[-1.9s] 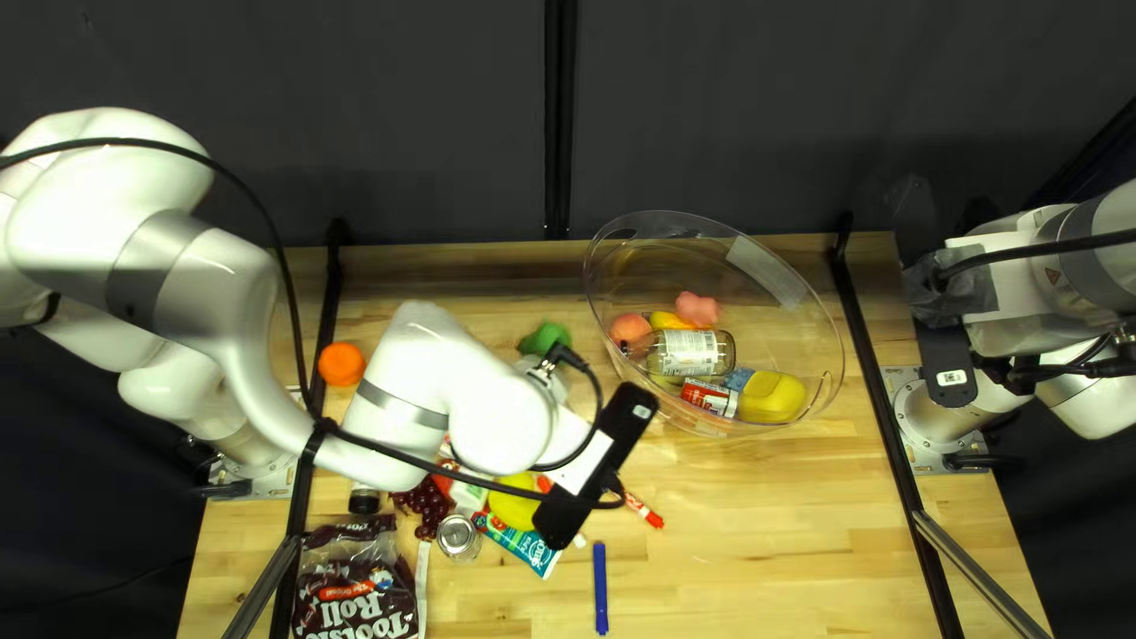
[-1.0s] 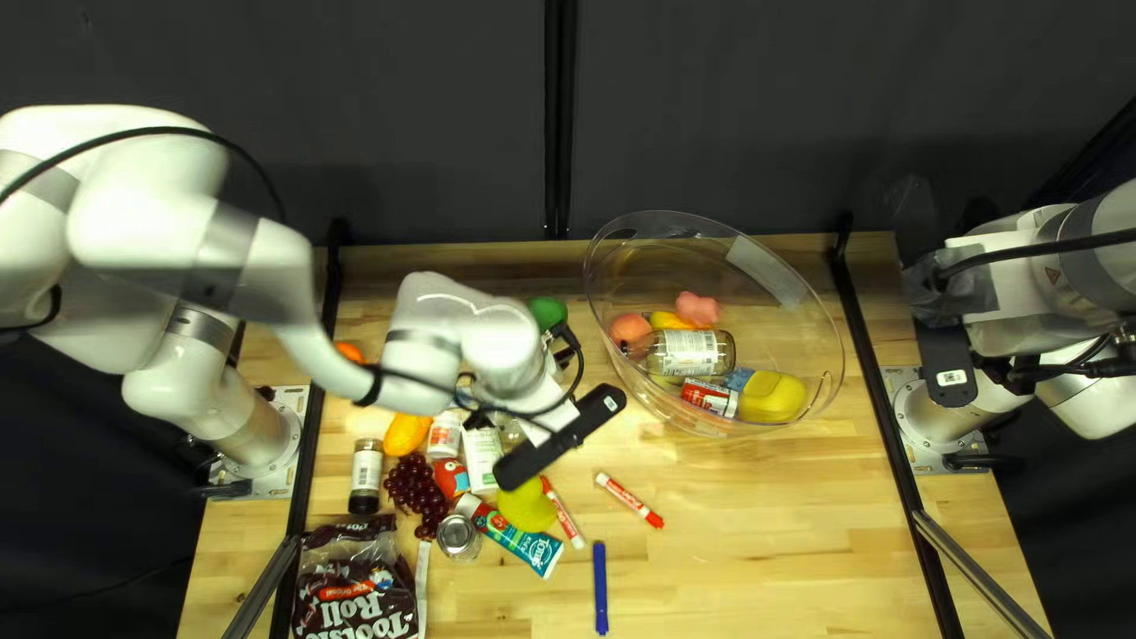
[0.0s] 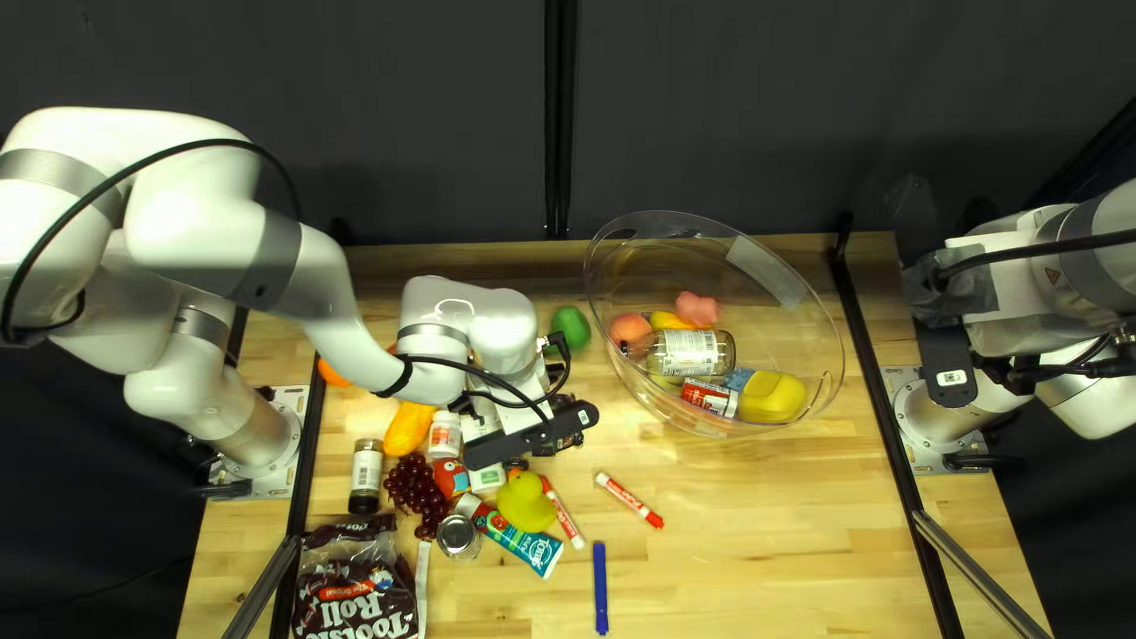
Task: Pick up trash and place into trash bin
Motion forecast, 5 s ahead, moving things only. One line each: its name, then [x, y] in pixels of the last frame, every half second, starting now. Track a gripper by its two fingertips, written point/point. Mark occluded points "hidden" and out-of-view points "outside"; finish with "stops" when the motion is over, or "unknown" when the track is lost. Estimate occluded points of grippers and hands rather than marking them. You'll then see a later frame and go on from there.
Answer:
clear glass bottle with black cap: [518, 410] [518, 410] [518, 410] [518, 410] [523, 408] [552, 390] [601, 352] [651, 313] [687, 283] [679, 281] [673, 279]
left gripper: [472, 412]/[547, 387] [476, 408]/[551, 390] [480, 405]/[554, 394] [486, 404]/[550, 398] [500, 400]/[546, 394] [526, 383]/[574, 371] [574, 355]/[619, 329] [621, 327]/[665, 286] [642, 313]/[688, 263] [580, 346]/[640, 303] [510, 377]/[583, 350]

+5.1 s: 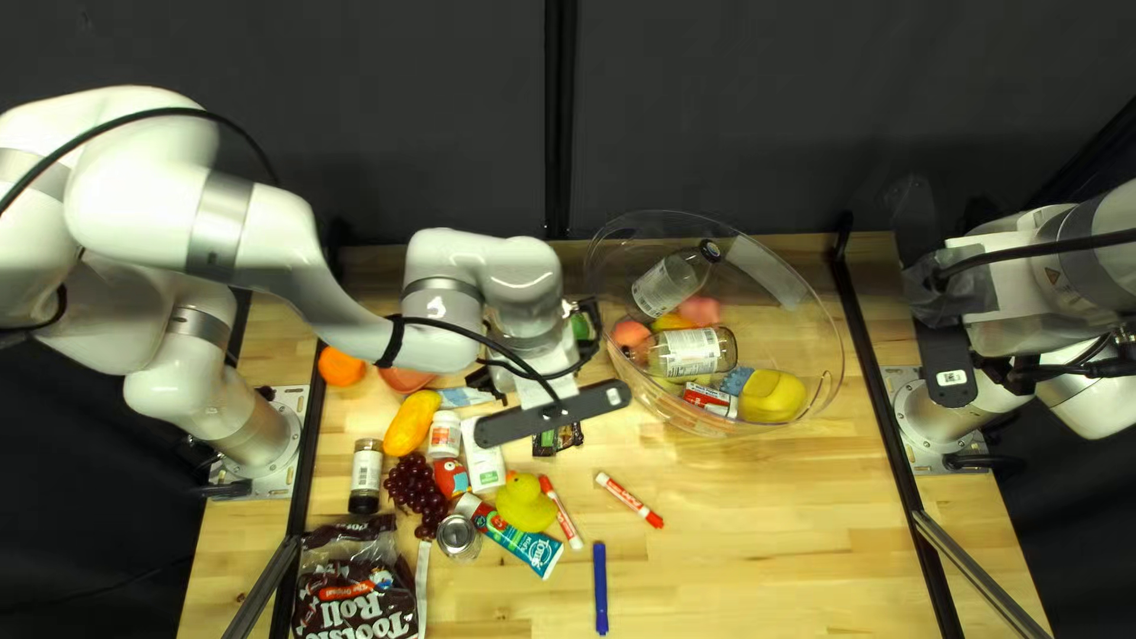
yellow rubber duck: [524, 502] [524, 502] [524, 502] hidden [524, 502] [527, 499] [554, 443] hidden [627, 307] [634, 309] [648, 300]
left gripper: [495, 382]/[570, 360] [473, 384]/[544, 353] [480, 439]/[557, 418] [482, 481]/[561, 478] [486, 490]/[562, 490] [499, 492]/[554, 492] [529, 441]/[577, 431] [619, 333]/[666, 316] [616, 305]/[682, 273] [536, 360]/[605, 326] [543, 354]/[609, 316]

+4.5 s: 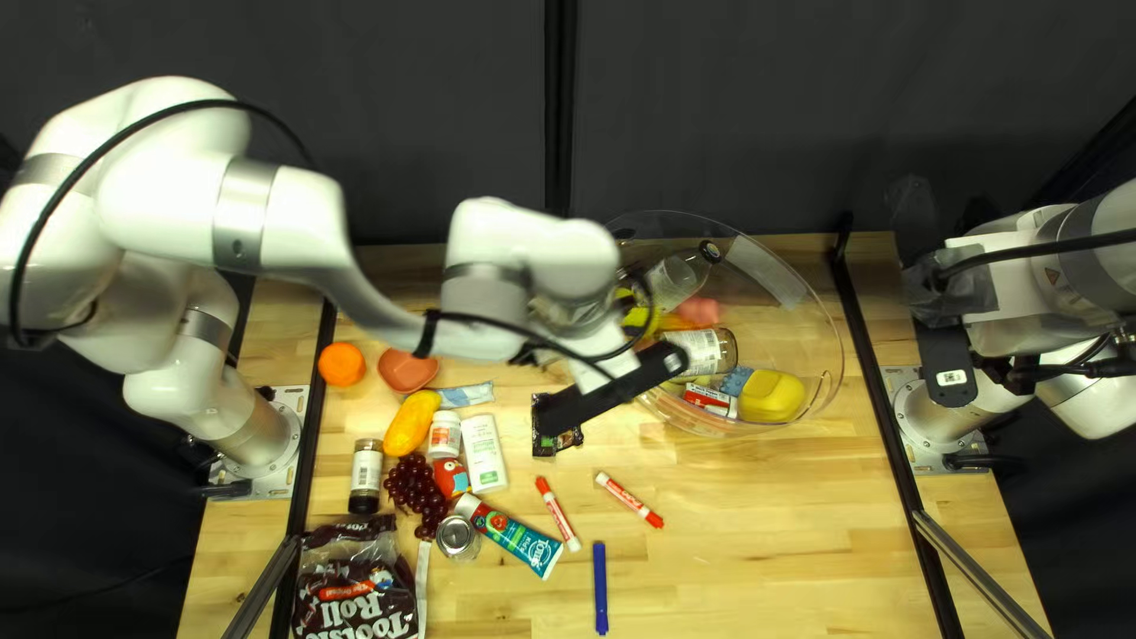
clear glass bottle with black cap: [675, 279] [692, 273] [710, 267] [727, 261] [728, 261] [728, 261] [728, 261] [728, 261] [728, 261] hidden hidden
yellow rubber duck: [634, 309] [647, 301] [661, 292] [674, 284] stops
green toy pear: hidden hidden hidden [566, 328] hidden hidden [566, 328] hidden hidden hidden [687, 321]
clear plastic bowl: [714, 325] [726, 319] [739, 313] [752, 307] stops
amber bottle with white label: [685, 353] [698, 347] [711, 340] [724, 334] stops
left gripper: [536, 360]/[605, 327] [543, 354]/[609, 316] [549, 347]/[612, 306] [555, 341]/[616, 295] [529, 334]/[595, 299] [527, 337]/[594, 305] [544, 337]/[586, 317] [548, 346]/[587, 331] [573, 325]/[609, 305] [646, 301]/[676, 275] [666, 307]/[711, 262]

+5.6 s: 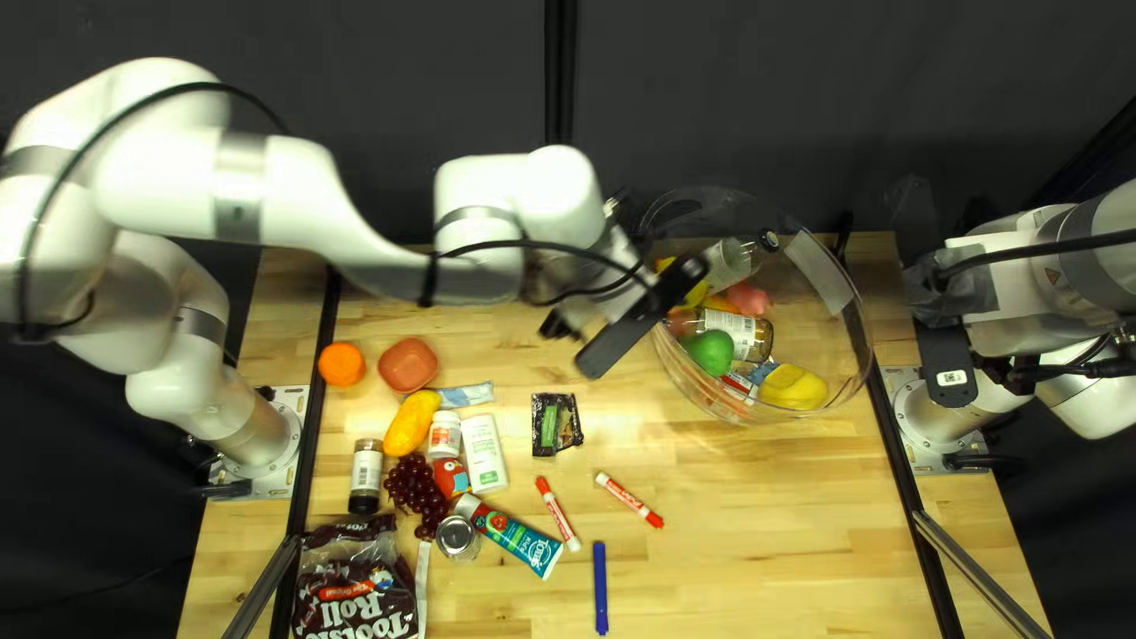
left gripper: [575, 339]/[630, 284] [516, 396]/[563, 334] [491, 400]/[526, 333] [466, 405]/[489, 332] [443, 408]/[457, 332] [427, 408]/[439, 332] [410, 408]/[422, 332] [401, 408]/[412, 332] stops
right gripper: [978, 364]/[959, 289] [976, 365]/[957, 290] [927, 391]/[908, 308] [878, 417]/[860, 327] [830, 447]/[814, 351] [781, 489]/[772, 393] [732, 530]/[730, 435] [682, 558]/[692, 464] [630, 567]/[660, 479] [624, 564]/[656, 480] [626, 548]/[657, 470]

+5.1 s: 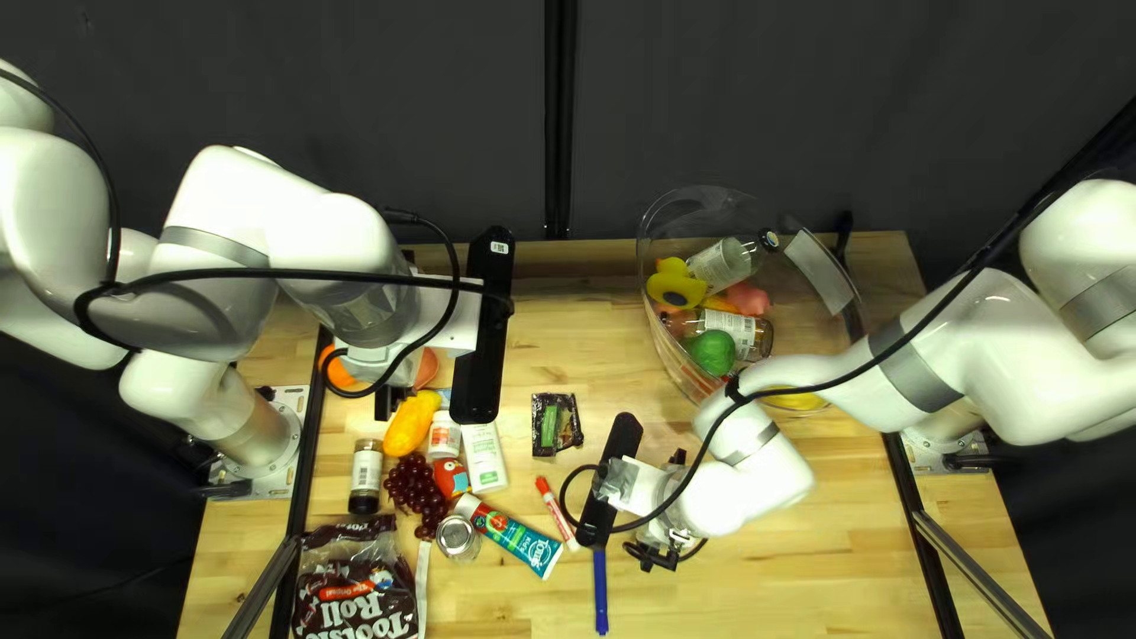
red and white marker: hidden hidden [628, 499] hidden [751, 405] [773, 331] [744, 317] [713, 320] [694, 321] stops
right gripper: [627, 545]/[657, 469] [628, 528]/[650, 478] [630, 508]/[639, 495] [666, 497]/[673, 485] [757, 416]/[765, 404] [778, 342]/[789, 329] [756, 365]/[776, 332] [741, 431]/[772, 368] [702, 516]/[736, 430] [634, 594]/[660, 503] [610, 595]/[649, 511]

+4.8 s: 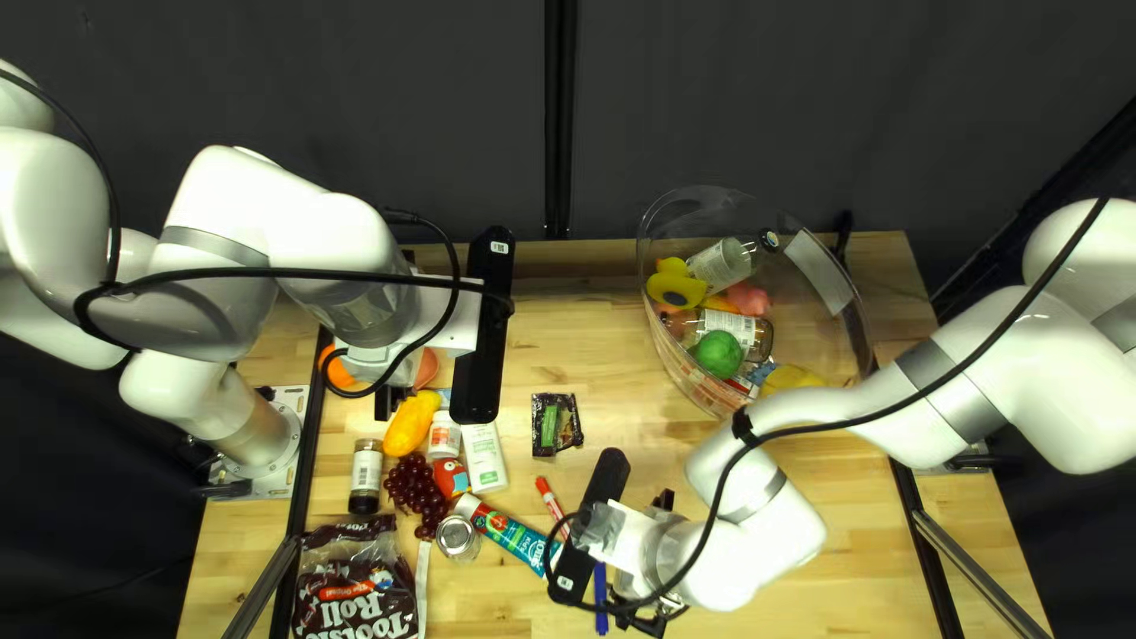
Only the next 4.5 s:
right gripper: [609, 600]/[643, 513] [612, 587]/[659, 509] [601, 585]/[662, 522] [569, 602]/[643, 562] [573, 599]/[628, 574] [585, 591]/[615, 579] [595, 590]/[610, 585] [672, 564]/[687, 559] [693, 556]/[708, 551] [717, 520]/[731, 514]

